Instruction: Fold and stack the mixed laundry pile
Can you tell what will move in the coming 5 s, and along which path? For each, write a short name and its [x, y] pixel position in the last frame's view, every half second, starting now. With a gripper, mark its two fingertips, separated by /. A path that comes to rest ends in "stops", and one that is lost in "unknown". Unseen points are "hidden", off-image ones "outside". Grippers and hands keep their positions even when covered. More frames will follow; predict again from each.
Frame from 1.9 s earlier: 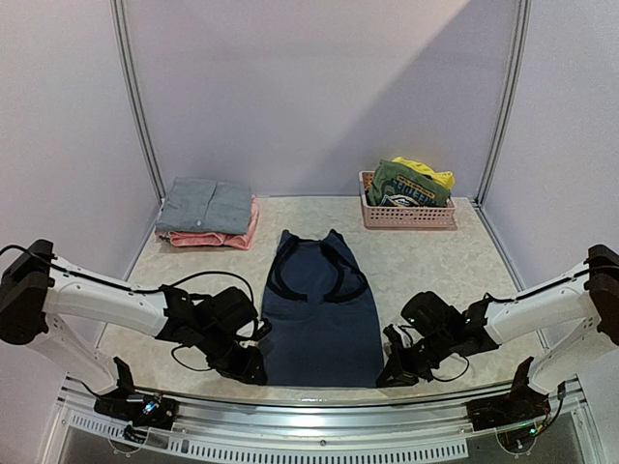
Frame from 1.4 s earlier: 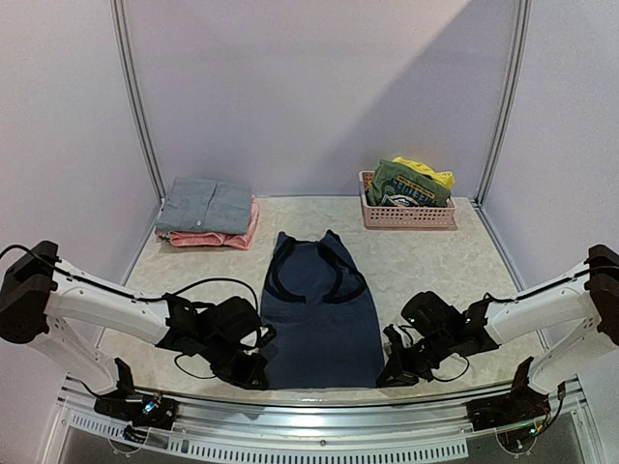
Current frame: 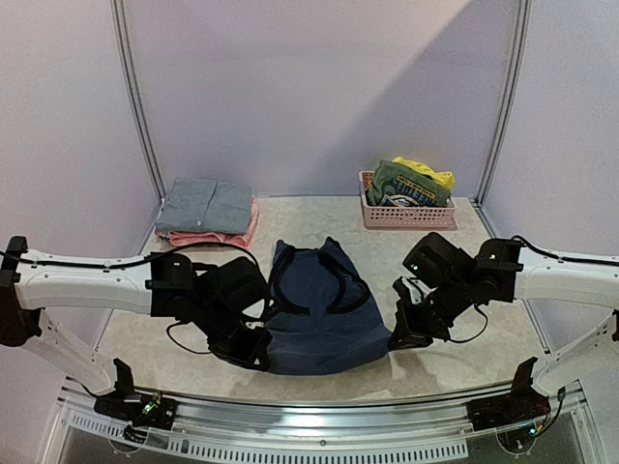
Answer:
navy printed tank top: [323, 315] [318, 297] [318, 288] [320, 281] [322, 273] [323, 271] [323, 272] [323, 272] [323, 273] [324, 275] [327, 276]
robot's left gripper: [267, 368]/[267, 368] [263, 326]/[263, 326] [256, 281]/[256, 281] [261, 248]/[262, 248] [275, 245]/[276, 245] [276, 242]/[283, 240] [261, 225]/[283, 219] [281, 269]/[295, 268] [284, 288]/[296, 287] [283, 295]/[294, 295] [279, 296]/[290, 296]
robot's right gripper: [390, 346]/[390, 346] [385, 304]/[385, 304] [371, 257]/[371, 257] [365, 231]/[365, 231] [372, 235]/[372, 235] [365, 235]/[374, 238] [361, 215]/[380, 223] [346, 275]/[355, 276] [351, 291]/[359, 292] [352, 294]/[360, 296] [356, 296]/[363, 297]

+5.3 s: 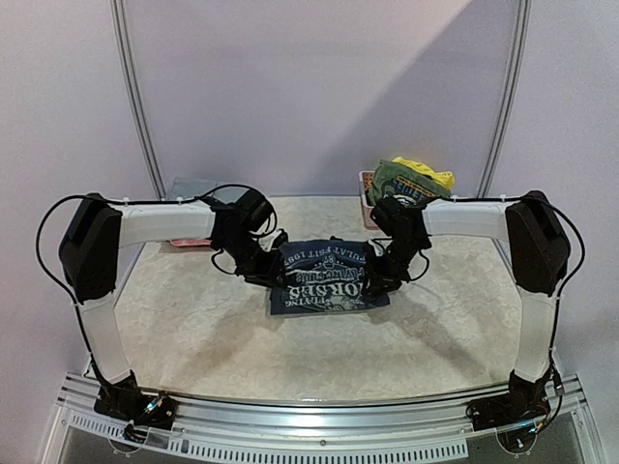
navy printed tank top: [329, 277] [329, 278] [329, 284] [324, 299] [316, 310] stops
robot's left gripper: [275, 286]/[287, 287] [286, 301]/[298, 302] [290, 308]/[300, 309] [280, 337]/[290, 339] [265, 347]/[277, 350] [247, 295]/[273, 305] [221, 257]/[254, 264] [250, 262]/[275, 266] [260, 269]/[281, 275] [261, 275]/[279, 281] [277, 280]/[281, 280]
robot's right gripper: [364, 293]/[373, 294] [369, 301]/[378, 302] [371, 310]/[379, 311] [380, 329]/[389, 331] [400, 337]/[411, 338] [408, 328]/[422, 330] [409, 329]/[424, 330] [410, 328]/[428, 330] [407, 327]/[437, 330] stops

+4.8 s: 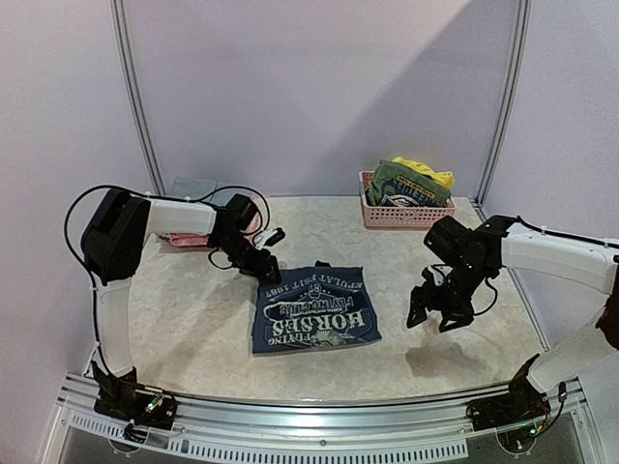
navy printed tank top: [314, 310] [315, 309] [307, 299] [294, 286] [280, 271] [262, 241] [239, 208] [222, 195] [212, 187] [212, 192] [210, 193]
robot's left gripper: [268, 278]/[279, 281] [280, 279]/[281, 279] [275, 261]/[275, 261] [269, 247]/[270, 247] [263, 230]/[264, 230] [249, 201]/[250, 201] [223, 163]/[224, 164] [201, 154]/[202, 154] [187, 140]/[188, 141] [188, 155]/[189, 156] [182, 154]/[183, 155]
robot's right gripper: [408, 325]/[440, 330] [407, 325]/[438, 329] [403, 325]/[434, 330] [400, 323]/[432, 327] [394, 314]/[425, 317] [391, 309]/[422, 312] [389, 307]/[420, 310] [382, 304]/[413, 306] [379, 304]/[409, 306] [381, 309]/[412, 310] [385, 321]/[416, 319]

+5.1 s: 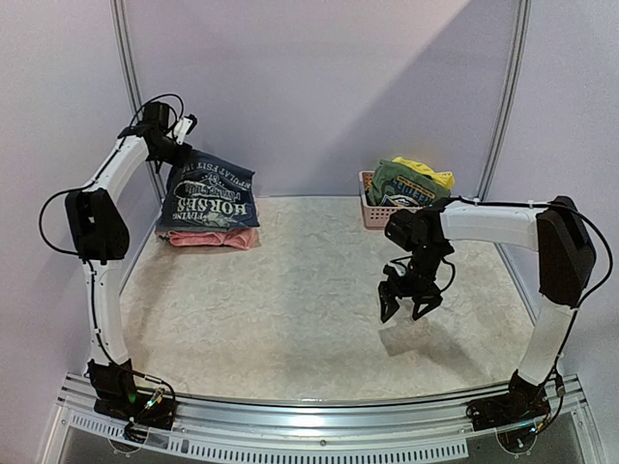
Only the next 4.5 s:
robot's left gripper: [184, 157]/[185, 157] [175, 159]/[184, 163] [160, 148]/[186, 149] [198, 166]/[218, 165] [201, 201]/[219, 200] [185, 209]/[204, 208] [166, 197]/[186, 197] [153, 176]/[187, 176] [161, 187]/[198, 188] [168, 199]/[205, 201]
robot's right gripper: [383, 321]/[414, 318] [383, 321]/[414, 319] [377, 315]/[408, 313] [373, 312]/[404, 313] [381, 319]/[412, 321] [384, 323]/[416, 324] [381, 312]/[414, 313] [370, 255]/[407, 256] [374, 203]/[413, 206] [388, 172]/[429, 177]

